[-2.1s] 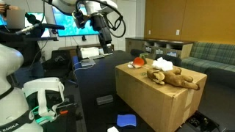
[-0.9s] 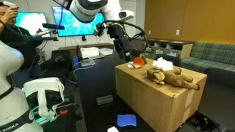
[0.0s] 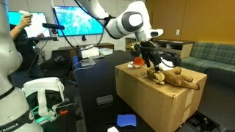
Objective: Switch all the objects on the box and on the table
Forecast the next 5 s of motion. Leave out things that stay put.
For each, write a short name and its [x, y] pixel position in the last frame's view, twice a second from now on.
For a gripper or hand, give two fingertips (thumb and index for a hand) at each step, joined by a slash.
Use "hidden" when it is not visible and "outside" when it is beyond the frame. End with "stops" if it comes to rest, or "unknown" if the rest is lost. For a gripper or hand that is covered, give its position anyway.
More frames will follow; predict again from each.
brown plush animal: [172, 78] [173, 79] [174, 79] [175, 78] [175, 77] [174, 77] [159, 93] [144, 109] [131, 124] [128, 128] [127, 129]
human hand on the right: [42, 34]/[44, 36] [42, 34]/[45, 36] [42, 34]/[44, 36] [40, 37]/[43, 39] [39, 40]/[42, 42] [38, 43]/[40, 44] [37, 48]/[38, 50] [36, 53]/[36, 56] [35, 57]/[34, 61] [35, 58]/[33, 62] [34, 57]/[32, 61]
gripper: [158, 71]/[149, 68] [172, 75]/[163, 71] [181, 80]/[171, 76] [181, 84]/[176, 82] [180, 80]/[178, 80] [177, 78]/[176, 77] [154, 98]/[153, 97] [140, 122]/[139, 120] outside/[136, 131] outside/[139, 130] outside/[140, 126]

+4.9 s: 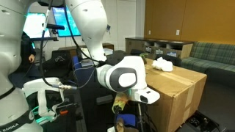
brown plush animal: [128, 129] [126, 130] [127, 131] [129, 131] [133, 131] hidden hidden hidden [134, 130] stops
white towel: [113, 131] [113, 131] [113, 131] hidden hidden hidden hidden hidden hidden hidden [156, 120]
human hand on the right: [34, 58]/[32, 62] [34, 57]/[33, 61] [34, 58]/[32, 62] [34, 58]/[32, 62] [34, 58]/[32, 62] [34, 58]/[32, 62] [34, 58]/[33, 62] [35, 57]/[33, 60] [35, 55]/[34, 58] [37, 55]/[37, 58] [40, 55]/[40, 58]
gripper: outside/[141, 128] outside/[130, 120] outside/[111, 125] outside outside outside outside outside outside outside [156, 110]/[154, 110]

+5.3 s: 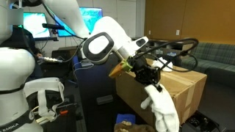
white towel: [163, 110] [161, 78] [160, 75] [162, 79] [162, 80] stops
human hand on the left: outside outside [14, 13]/[18, 15] [20, 10]/[24, 12] [21, 10]/[25, 12] [23, 6]/[27, 8] [26, 6]/[31, 8] [31, 9]/[36, 11] [36, 12]/[41, 14] [39, 15]/[43, 17] outside
human hand on the right: [41, 55]/[41, 58] [42, 55]/[42, 57] [43, 54]/[42, 57] [43, 54]/[43, 57] [43, 54]/[43, 57] [44, 54]/[43, 57] [44, 55]/[44, 57] [45, 55]/[45, 58] stops
gripper: [160, 91]/[159, 91] [160, 57]/[158, 58] [158, 55]/[157, 56] [159, 62]/[158, 62] [160, 66]/[157, 66] [164, 64]/[155, 63] [162, 55]/[151, 54] [161, 56]/[151, 55] [166, 61]/[156, 60] [171, 64]/[160, 61] [172, 69]/[162, 66]

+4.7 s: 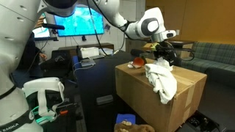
crumpled white plastic bag: [163, 65] [166, 65] [168, 63] [166, 54] [153, 53] [131, 63] [109, 84] [106, 92] [102, 99] [98, 104] [97, 104]
human hand on the left: [40, 17]/[44, 18] outside outside outside outside outside [3, 30]/[7, 32] [9, 37]/[13, 39] [11, 40]/[14, 42] [19, 45]/[23, 47] [23, 46]/[27, 48]
human hand on the right: [46, 56]/[46, 59] [46, 56]/[46, 59] [46, 55]/[45, 58] [45, 54]/[44, 57] [43, 54]/[42, 57] [41, 54]/[40, 57] stops
gripper: [172, 66]/[161, 63] [171, 69]/[164, 67] [169, 65]/[167, 65] [169, 55]/[168, 55] [156, 53]/[154, 53] [132, 64]/[131, 64] [111, 85]/[110, 85] [105, 94]/[104, 94] [103, 100]/[103, 99] [98, 106]/[98, 105] [97, 105]/[97, 104]

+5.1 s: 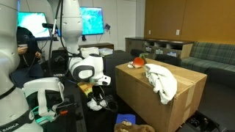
crumpled white plastic bag: [97, 104] [101, 105] [102, 106] stops
blue sponge: [126, 120] [126, 120] [126, 120] [126, 120] [126, 120] [126, 120] [126, 120] [128, 120] [130, 120] [131, 120] [127, 116]
human hand on the left: [23, 47]/[27, 48] [24, 44]/[27, 46] [21, 40]/[23, 42] [19, 44]/[21, 46] [20, 45]/[22, 47] [19, 50]/[21, 52] outside outside outside outside outside
gripper: [98, 105]/[97, 104] [103, 107]/[100, 104] [107, 103]/[101, 98] [112, 102]/[106, 95] [119, 111]/[113, 102] [119, 115]/[114, 107] [122, 120]/[118, 110] [125, 126]/[122, 116] [128, 129]/[125, 117] [129, 127]/[127, 119] [125, 121]/[125, 119]

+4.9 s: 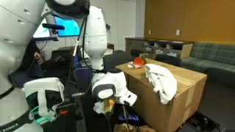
blue sponge: [129, 117] [121, 107] [115, 93] [111, 72] [121, 58] [135, 54] [149, 59] [158, 58] [165, 60] [166, 65] [168, 70]
red plush fruit: [138, 62] [138, 62] [138, 62] [138, 62] [138, 62] [139, 62] [141, 63] [146, 61] stops
human hand on the left: outside outside [9, 21]/[12, 22] [12, 17]/[16, 18] [31, 17]/[35, 18] [46, 18]/[51, 20] [50, 21]/[55, 22] [45, 18]/[49, 19] [41, 26]/[43, 28] outside outside
human hand on the right: [40, 55]/[39, 59] [40, 55]/[39, 58] [42, 55]/[41, 58] [44, 55]/[44, 58] [47, 58]/[47, 61] [48, 60]/[48, 63] stops
gripper: [126, 122]/[126, 120] [118, 113]/[117, 112] [112, 99]/[112, 98] [107, 80]/[106, 79] [118, 62]/[117, 61] [135, 60]/[134, 60] [148, 66]/[147, 66] [159, 65]/[158, 65] [165, 69]/[164, 69] [166, 73]/[162, 74] [169, 67]/[161, 69]

